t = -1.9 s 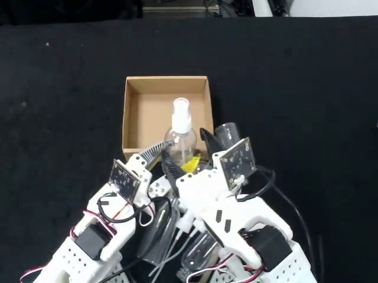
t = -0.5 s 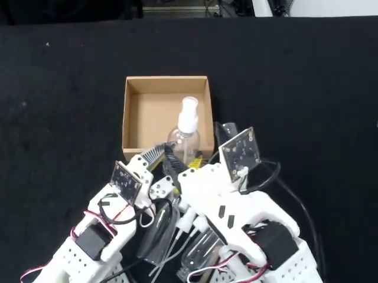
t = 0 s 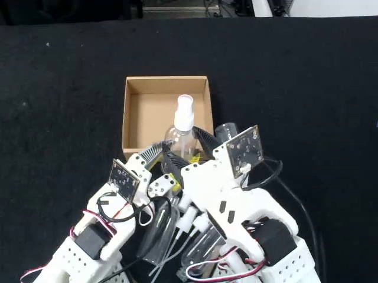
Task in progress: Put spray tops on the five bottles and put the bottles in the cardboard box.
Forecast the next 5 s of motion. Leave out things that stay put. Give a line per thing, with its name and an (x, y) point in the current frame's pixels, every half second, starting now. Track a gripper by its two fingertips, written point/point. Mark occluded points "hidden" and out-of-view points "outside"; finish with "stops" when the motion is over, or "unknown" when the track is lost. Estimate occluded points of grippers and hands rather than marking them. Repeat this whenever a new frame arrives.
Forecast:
clear plastic bottle: (179, 147) (181, 147) (187, 153) (191, 158) (191, 157) (190, 157) (185, 153) (183, 154) (187, 152) (190, 130) (189, 104)
white spray top: (184, 117) (191, 116) (199, 123) (205, 128) (204, 127) (203, 127) (196, 122) (191, 123) (192, 121) (197, 103) (198, 82)
left gripper: (172, 140)/(200, 154) (175, 142)/(201, 155) (182, 147)/(207, 163) (187, 151)/(211, 168) (187, 149)/(211, 167) (186, 148)/(211, 165) (180, 145)/(207, 160) (177, 146)/(204, 160) (171, 148)/(203, 171) (160, 158)/(200, 188) (143, 166)/(187, 188)
right gripper: (163, 143)/(194, 127) (167, 145)/(216, 121) (170, 152)/(215, 129) (172, 157)/(215, 135) (172, 155)/(216, 133) (172, 154)/(217, 131) (167, 149)/(211, 128) (165, 149)/(199, 132) (168, 146)/(202, 130) (171, 122)/(207, 109) (172, 94)/(206, 85)

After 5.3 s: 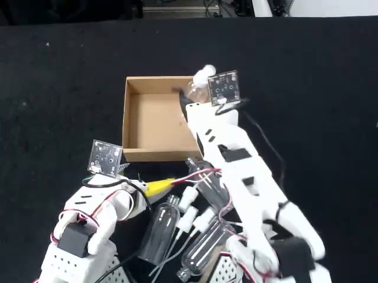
clear plastic bottle: (195, 101) (193, 98) (193, 96) (193, 93) (194, 93) (194, 94) (195, 94) (196, 94) (196, 94) (189, 96) (185, 98)
white spray top: (203, 79) (198, 77) (197, 75) (200, 72) (203, 71) (205, 71) (212, 70) (221, 68) (221, 67) (221, 77) hidden
right gripper: (179, 90)/(209, 84) (178, 91)/(207, 84) (178, 88)/(206, 82) (180, 84)/(206, 80) (183, 84)/(208, 80) (184, 84)/(209, 81) (184, 84)/(209, 84) (185, 84)/(210, 87) (186, 87)/(211, 91) (190, 86)/(213, 97) (201, 84)/(223, 99)

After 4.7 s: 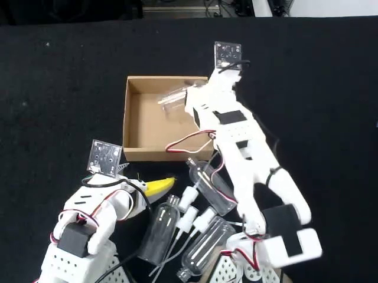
white spray top: (221, 85) hidden (222, 85) (222, 85) (222, 85) hidden hidden hidden hidden (232, 88) (231, 85)
left gripper: (129, 163)/(175, 179) (131, 153)/(177, 169) (125, 140)/(158, 152) (149, 126)/(180, 142) (149, 122)/(183, 137) (99, 131)/(144, 133) (85, 136)/(131, 135) stops
right gripper: (192, 84)/(214, 100) (207, 83)/(229, 99) (261, 112)/(283, 124) (273, 122)/(294, 133) (254, 115)/(275, 128) (210, 94)/(230, 113) (187, 89)/(206, 110) (184, 89)/(201, 109) (186, 88)/(201, 109) (189, 87)/(201, 109) (189, 88)/(202, 108)

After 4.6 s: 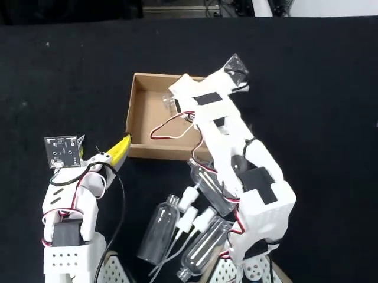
clear plastic bottle: (192, 97) (191, 98) (191, 100) (193, 102) (201, 104) (212, 107) (240, 109) (267, 111) (290, 117) (298, 137) (305, 158)
white spray top: (232, 88) (231, 85) (231, 81) (233, 81) (241, 83) (250, 85) (262, 85) (274, 85) (284, 85) (282, 86) (279, 87)
open cardboard box: (172, 117) (172, 117) (172, 117) (173, 117) (178, 117) (181, 117) stops
clear plastic bottle: (214, 188) (214, 188) (214, 188) (215, 189) (218, 190) (220, 192) (221, 192) stops
right gripper: (189, 87)/(201, 108) (189, 88)/(203, 108) (189, 89)/(204, 108) (191, 91)/(206, 109) (196, 93)/(210, 113) (205, 96)/(218, 116) (232, 99)/(248, 116) (259, 102)/(277, 116) (281, 106)/(301, 118) (282, 112)/(303, 121) (284, 119)/(305, 125)

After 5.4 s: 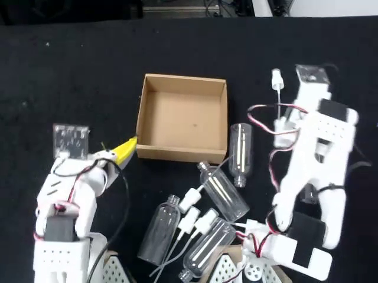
open cardboard box: (182, 119) (182, 119) (180, 119) (168, 120) (168, 120) (168, 120) (170, 120) (172, 119) stops
left gripper: (89, 133)/(137, 137) (108, 108)/(147, 113) (131, 116)/(144, 116) (115, 119)/(128, 119) (113, 119)/(128, 119) (123, 130)/(136, 131) (124, 136)/(136, 137) (125, 142)/(136, 144) (113, 136)/(130, 136) (92, 120)/(120, 120) (83, 128)/(111, 126)
right gripper: (285, 124)/(307, 129) (255, 114)/(276, 117) (253, 129)/(274, 131) (253, 129)/(274, 131) (225, 112)/(248, 113) (213, 114)/(232, 113) (211, 109)/(229, 107) (210, 104)/(226, 101) (234, 103)/(253, 102) (277, 104)/(300, 107) (302, 150)/(327, 156)

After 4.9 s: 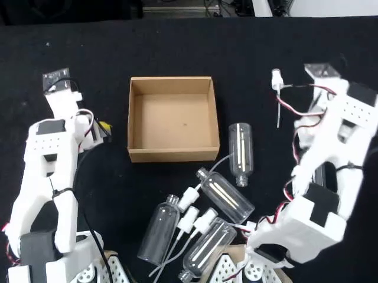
clear plastic bottle: (312, 173) hidden hidden hidden (334, 115) (336, 118) (335, 123) (337, 130) (338, 133) (338, 134) hidden
right gripper: (302, 147)/(327, 154) (302, 161)/(326, 164) (305, 159)/(328, 163) (312, 144)/(335, 149) (325, 113)/(349, 123) (324, 110)/(349, 122) (319, 116)/(345, 129) (314, 127)/(342, 142) (318, 127)/(356, 149) (353, 98)/(377, 120) (321, 54)/(363, 63)

